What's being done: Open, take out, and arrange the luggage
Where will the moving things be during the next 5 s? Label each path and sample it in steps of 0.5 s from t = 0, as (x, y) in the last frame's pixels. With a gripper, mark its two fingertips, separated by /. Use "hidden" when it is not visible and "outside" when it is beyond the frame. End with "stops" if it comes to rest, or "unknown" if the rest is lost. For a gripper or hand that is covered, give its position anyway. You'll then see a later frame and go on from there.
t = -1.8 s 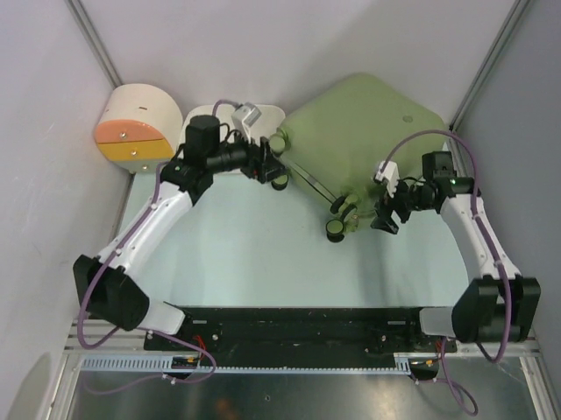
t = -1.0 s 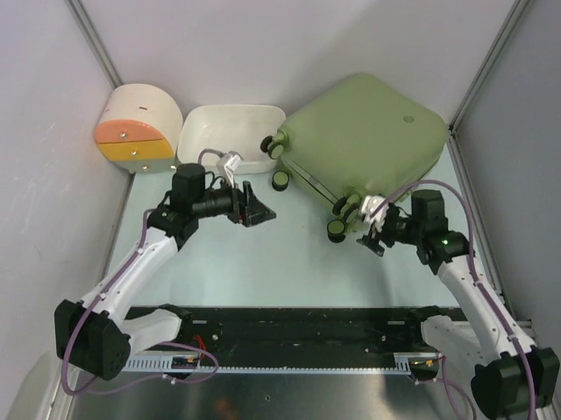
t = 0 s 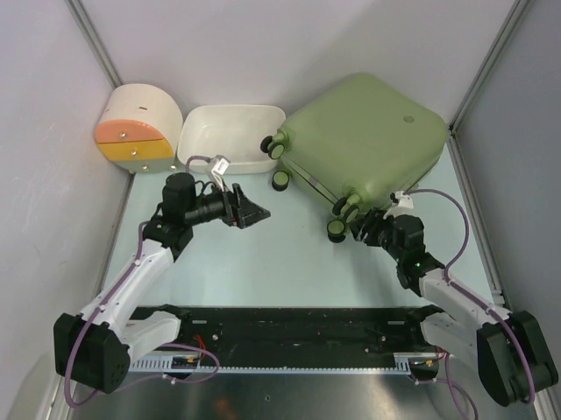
green hard-shell suitcase: (361, 151) (361, 151) (363, 152) (364, 152) (365, 152) (365, 152) (365, 153) (363, 163) (356, 178) (348, 188) (345, 182)
robot's left gripper: (255, 206)/(269, 212) (251, 207)/(264, 211) (256, 208)/(269, 213) (292, 201)/(309, 213) (337, 199)/(358, 216) (347, 201)/(368, 216) (356, 204)/(367, 212) (337, 213)/(348, 223) (300, 229)/(308, 243) (277, 242)/(283, 257) (264, 263)/(264, 263)
robot's right gripper: (349, 222)/(362, 224) (351, 222)/(356, 223) (356, 223)/(356, 223) (361, 225)/(361, 225) (364, 225)/(364, 225) (365, 225)/(365, 225) (382, 225)/(382, 225) (411, 210)/(411, 210) (434, 214)/(434, 214) (436, 217)/(436, 217) (440, 182)/(440, 182)

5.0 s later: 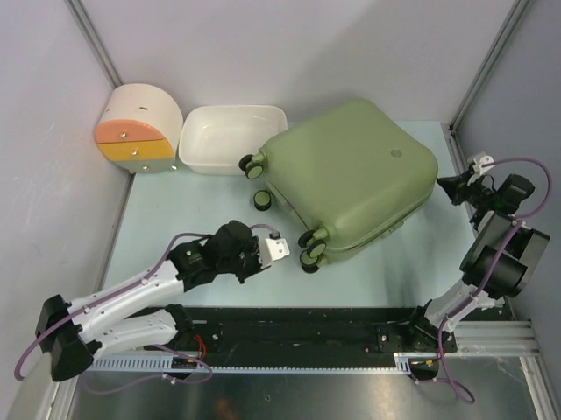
green hard-shell suitcase: (345, 181) (345, 181) (345, 180) (353, 179) (372, 177) (370, 177) (384, 181) (375, 183) (349, 183) stops
robot's left gripper: (263, 264)/(263, 264) (247, 192)/(268, 212) (238, 205)/(258, 206) (294, 214)/(309, 217) (321, 221)/(336, 227) (296, 213)/(313, 222) (313, 184)/(329, 186) (321, 145)/(337, 150) (265, 195)/(282, 205) (267, 214)/(283, 221) (266, 213)/(283, 220)
robot's right gripper: (440, 178)/(440, 178) (451, 163)/(472, 152) (426, 121)/(446, 113) (423, 159)/(432, 152) (458, 174)/(470, 162) (443, 134)/(461, 124) (446, 169)/(455, 157) (458, 196)/(468, 178) (411, 223)/(416, 205) (402, 252)/(408, 227) (393, 275)/(397, 251)

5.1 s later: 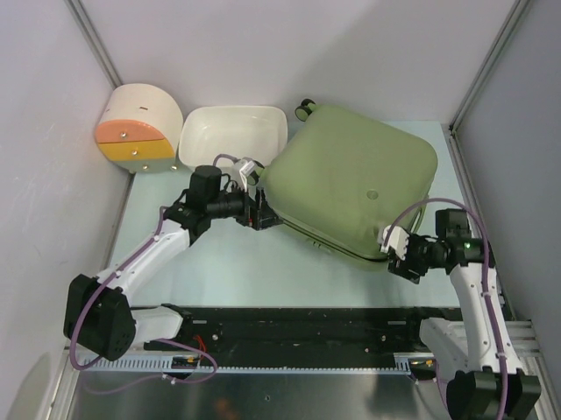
green hard-shell suitcase: (347, 184) (347, 184) (347, 184) (349, 184) (351, 185) (351, 185) (351, 185) (351, 185) (347, 179) (348, 175) (349, 171)
robot's left gripper: (266, 212)/(283, 220) (264, 212)/(281, 218) (263, 214)/(280, 219) (260, 214)/(277, 219) (243, 209)/(262, 208) (243, 199)/(257, 183) (262, 185)/(272, 163) (265, 177)/(269, 165) (263, 182)/(267, 170) (265, 178)/(270, 166) (263, 170)/(269, 159)
robot's right gripper: (393, 272)/(397, 252) (397, 261)/(397, 261) (396, 263)/(396, 263) (395, 263)/(395, 263) (410, 257)/(410, 257) (406, 255)/(406, 255) (405, 255)/(405, 255) (408, 254)/(408, 254) (420, 230)/(420, 230) (427, 197)/(427, 197) (430, 156)/(430, 156)

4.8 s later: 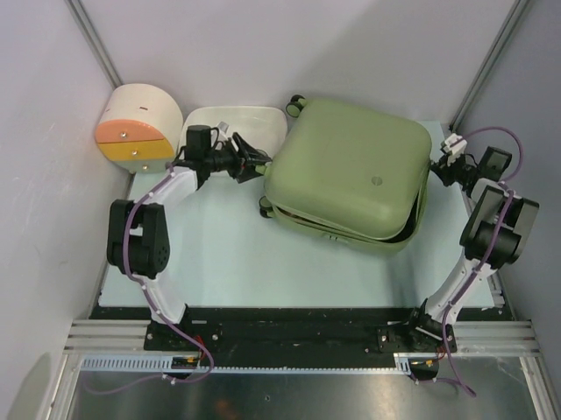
green hard-shell suitcase: (348, 173) (350, 166) (352, 174) (332, 200) (328, 204) (324, 202) (319, 201) (314, 200) (309, 200) stops
robot's left gripper: (262, 172)/(269, 160) (268, 165)/(275, 155) (271, 155)/(280, 148) (256, 151)/(270, 147) (252, 151)/(266, 148) (241, 142)/(263, 145) (303, 211)/(310, 241) (337, 289)/(336, 312) (345, 281)/(347, 306) (350, 275)/(353, 296) (351, 280)/(351, 280)
robot's right gripper: (432, 166)/(432, 166) (424, 144)/(424, 144) (434, 170)/(434, 170) (421, 227)/(421, 227) (415, 240)/(415, 240) (416, 233)/(416, 233) (399, 236)/(399, 236) (391, 250)/(391, 250) (391, 251)/(391, 251) (393, 251)/(393, 251) (399, 239)/(399, 239)

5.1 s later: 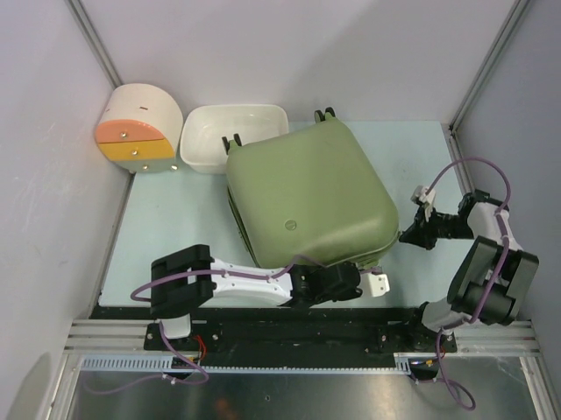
robot's left gripper: (351, 280)/(351, 280) (349, 281)/(349, 281) (340, 258)/(345, 292) (208, 192)/(231, 191) (202, 225)/(221, 214) (208, 223)/(227, 212) (210, 220)/(229, 210) (211, 224)/(231, 214) (223, 225)/(243, 214) (233, 215)/(254, 208) (251, 192)/(271, 186)
robot's right gripper: (400, 237)/(400, 237) (386, 213)/(386, 213) (406, 200)/(416, 185) (395, 195)/(413, 175) (388, 208)/(406, 188) (388, 209)/(406, 189) (388, 212)/(406, 192) (388, 215)/(406, 195) (388, 215)/(406, 195) (386, 209)/(407, 185) (375, 216)/(394, 178)

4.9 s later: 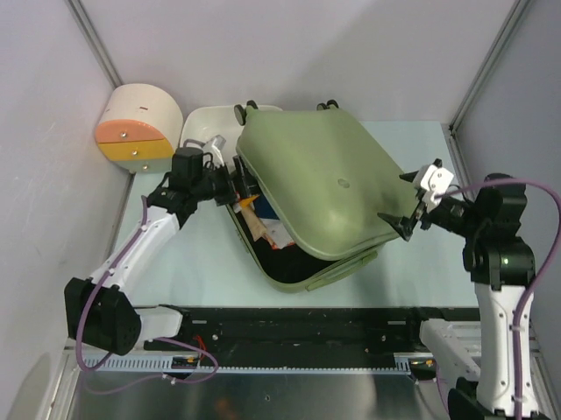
green hard-shell suitcase: (316, 195) (313, 189) (311, 184) (313, 182) (315, 179) (317, 172) (331, 157) (343, 148) (385, 136) (426, 130) (435, 129)
robot's left gripper: (246, 196)/(267, 189) (262, 175)/(282, 167) (274, 155)/(294, 148) (278, 148)/(298, 141) (279, 148)/(299, 141) (279, 150)/(299, 143) (244, 202)/(263, 192) (265, 238)/(283, 229) (315, 231)/(325, 227) (356, 230)/(367, 227) (357, 231)/(380, 229)
robot's right gripper: (379, 211)/(399, 176) (363, 202)/(384, 160) (332, 198)/(351, 155) (332, 198)/(348, 158) (337, 198)/(355, 160) (349, 188)/(361, 163) (397, 133)/(397, 133) (410, 130)/(410, 130) (465, 120)/(465, 120) (516, 110)/(517, 110) (513, 108)/(553, 98)

